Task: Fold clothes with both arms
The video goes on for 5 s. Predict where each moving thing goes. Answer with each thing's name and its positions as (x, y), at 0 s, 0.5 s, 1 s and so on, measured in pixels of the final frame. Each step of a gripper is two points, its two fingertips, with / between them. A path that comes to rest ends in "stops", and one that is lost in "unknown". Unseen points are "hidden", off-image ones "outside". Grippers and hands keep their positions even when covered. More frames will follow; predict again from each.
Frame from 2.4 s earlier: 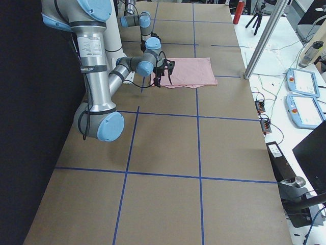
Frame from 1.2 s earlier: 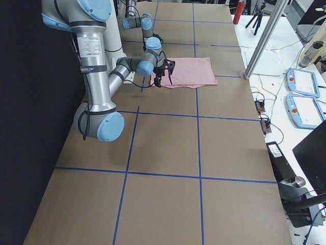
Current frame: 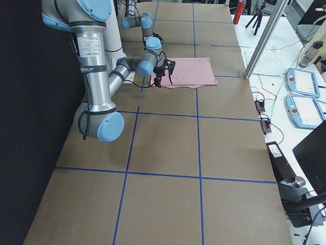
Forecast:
robot's left gripper: (152, 61)/(152, 61) (153, 58)/(153, 58) (154, 58)/(154, 58) (155, 58)/(155, 58) (155, 58)/(155, 58) (155, 58)/(155, 58) (155, 58)/(155, 58) (155, 58)/(155, 58) (153, 57)/(153, 57) (144, 51)/(144, 51) (142, 47)/(142, 47)
robot's right gripper: (163, 77)/(160, 87) (165, 76)/(160, 86) (164, 77)/(159, 85) (163, 77)/(156, 84) (159, 79)/(153, 85) (158, 79)/(152, 85) (156, 82)/(154, 84) (156, 82)/(156, 82) (156, 79)/(156, 79) (146, 73)/(145, 73) (147, 71)/(146, 72)

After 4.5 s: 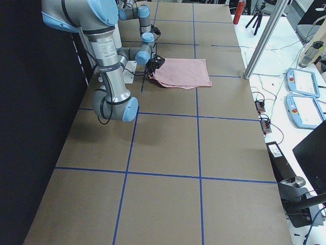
robot's left gripper: (144, 51)/(144, 51) (141, 47)/(141, 47) (160, 47)/(160, 48) (170, 50)/(170, 51) (190, 51)/(193, 52) (195, 48)/(201, 50) (192, 46)/(198, 48) (189, 46)/(195, 48) (197, 30)/(202, 33) (202, 5)/(203, 10) outside
robot's right gripper: (146, 73)/(146, 73) (146, 71)/(146, 72) (163, 71)/(162, 72) (173, 74)/(172, 75) (198, 75)/(197, 76) (212, 72)/(207, 79) (218, 69)/(213, 78) (225, 73)/(222, 84) (224, 96)/(223, 108) (208, 127)/(211, 141) (195, 144)/(198, 161)

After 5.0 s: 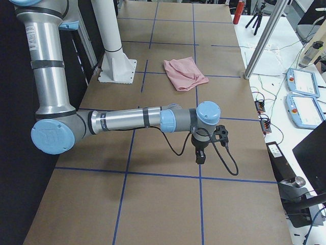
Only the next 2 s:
robot's right gripper: (195, 144)/(198, 161) (187, 149)/(189, 166) (175, 153)/(173, 171) stops

